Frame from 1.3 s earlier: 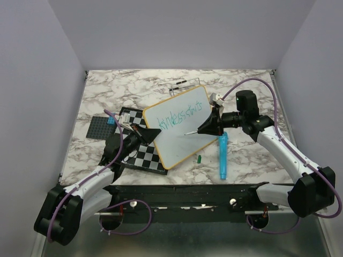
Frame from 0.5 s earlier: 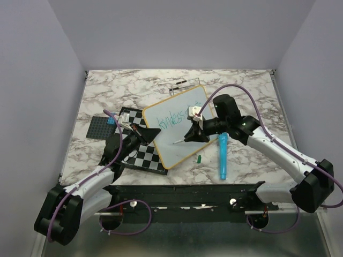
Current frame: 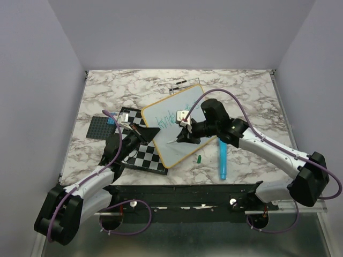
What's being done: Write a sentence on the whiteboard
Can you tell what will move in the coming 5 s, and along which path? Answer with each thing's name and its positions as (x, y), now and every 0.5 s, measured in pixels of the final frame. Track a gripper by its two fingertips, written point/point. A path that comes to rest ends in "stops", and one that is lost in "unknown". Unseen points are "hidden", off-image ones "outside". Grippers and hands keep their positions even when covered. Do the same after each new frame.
white marker pen: (180, 139) (180, 140) (180, 140) (181, 141) (181, 137) (182, 134) (183, 139) (184, 135) (185, 129) (184, 130) (184, 133)
robot's right gripper: (177, 139)/(177, 138) (175, 136)/(175, 135) (175, 137)/(176, 136) (177, 141)/(178, 140) (178, 136)/(178, 135) (178, 133)/(178, 132) (180, 139)/(180, 138) (182, 132)/(182, 131) (182, 128)/(182, 127) (181, 129)/(182, 128) (181, 132)/(181, 131)

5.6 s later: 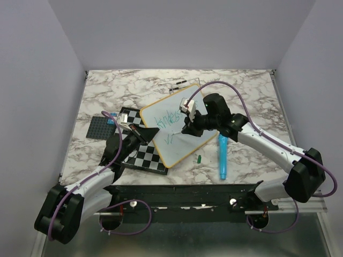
white marker pen: (185, 131) (186, 134) (187, 136) (187, 133) (188, 131) (189, 129) (190, 127) (189, 127) (189, 129) (190, 132) (192, 129)
robot's right gripper: (183, 130)/(183, 129) (183, 131)/(184, 130) (184, 137)/(184, 136) (186, 129)/(186, 129) (185, 129)/(185, 128) (187, 127)/(188, 126) (187, 126)/(188, 125) (186, 125)/(186, 124) (187, 128)/(187, 127) (187, 132)/(188, 131) (189, 131)/(189, 130)

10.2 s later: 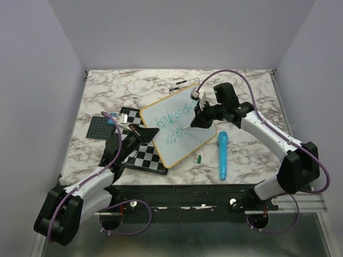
white marker pen: (195, 125) (195, 125) (195, 127) (197, 127) (202, 123) (201, 127) stops
robot's right gripper: (191, 124)/(192, 124) (191, 125)/(192, 124) (192, 127)/(193, 127) (194, 127)/(194, 126) (200, 124)/(201, 123) stops

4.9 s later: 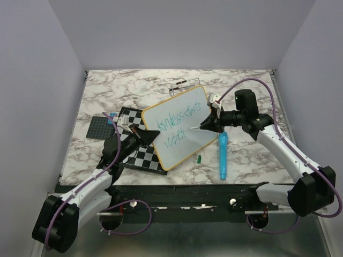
white marker pen: (203, 127) (203, 126) (204, 128) (205, 127) (207, 127) (211, 128) (211, 129) (210, 129) stops
robot's right gripper: (201, 126)/(201, 125) (201, 125)/(201, 124) (200, 126)/(200, 125) (202, 130)/(202, 129) (205, 125)/(205, 124) (209, 131)/(209, 130) (211, 130)/(212, 129) (208, 128)/(208, 127) (207, 127)/(207, 127) stops

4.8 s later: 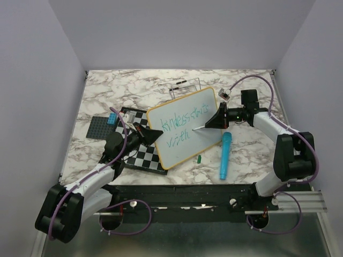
white marker pen: (208, 126) (208, 129) (209, 125) (210, 124) (209, 129) (209, 133) (210, 126) (212, 123) (213, 121) (214, 123) (213, 124)
robot's right gripper: (206, 125)/(206, 125) (206, 128)/(206, 127) (208, 125)/(208, 124) (208, 122)/(208, 122) (209, 128)/(209, 128) (205, 134)/(205, 134) (210, 125)/(210, 124) (210, 123)/(210, 122) (212, 120)/(212, 120) (213, 123)/(213, 122) (210, 125)/(210, 125)

